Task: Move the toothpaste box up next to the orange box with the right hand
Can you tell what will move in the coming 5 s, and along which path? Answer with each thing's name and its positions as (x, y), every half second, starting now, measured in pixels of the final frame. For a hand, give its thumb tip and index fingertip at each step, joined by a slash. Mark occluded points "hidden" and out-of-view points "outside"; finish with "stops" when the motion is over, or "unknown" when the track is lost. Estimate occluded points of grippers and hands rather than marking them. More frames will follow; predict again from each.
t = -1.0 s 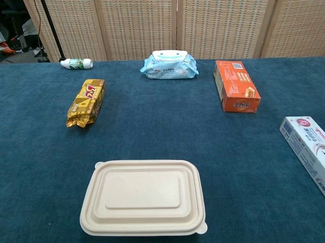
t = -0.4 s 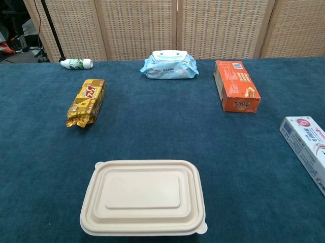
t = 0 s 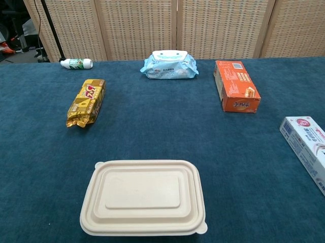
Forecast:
white and pink toothpaste box: (315, 154) (315, 154) (315, 154) (284, 152) (248, 144) (220, 138) (189, 135) (170, 130) stops
right robot hand: outside outside outside (314, 166)/(310, 166) (275, 155)/(269, 155) (242, 145)/(238, 144) (209, 144)/(206, 143) (188, 130)/(183, 126) (183, 125)/(155, 71) (183, 135)/(150, 85) (181, 152)/(146, 103)

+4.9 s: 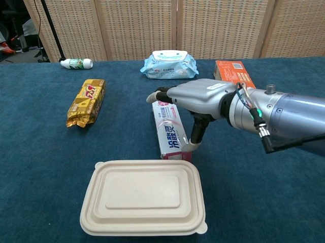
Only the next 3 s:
white and pink toothpaste box: (170, 130) (170, 130) (170, 128) (167, 114) (164, 104) (161, 98) (160, 96)
right robot hand: (182, 150)/(147, 101) (179, 156)/(143, 108) (178, 154)/(150, 103) (179, 131)/(162, 81) (175, 118)/(166, 70) (172, 104)/(167, 57) (210, 76)/(201, 20)

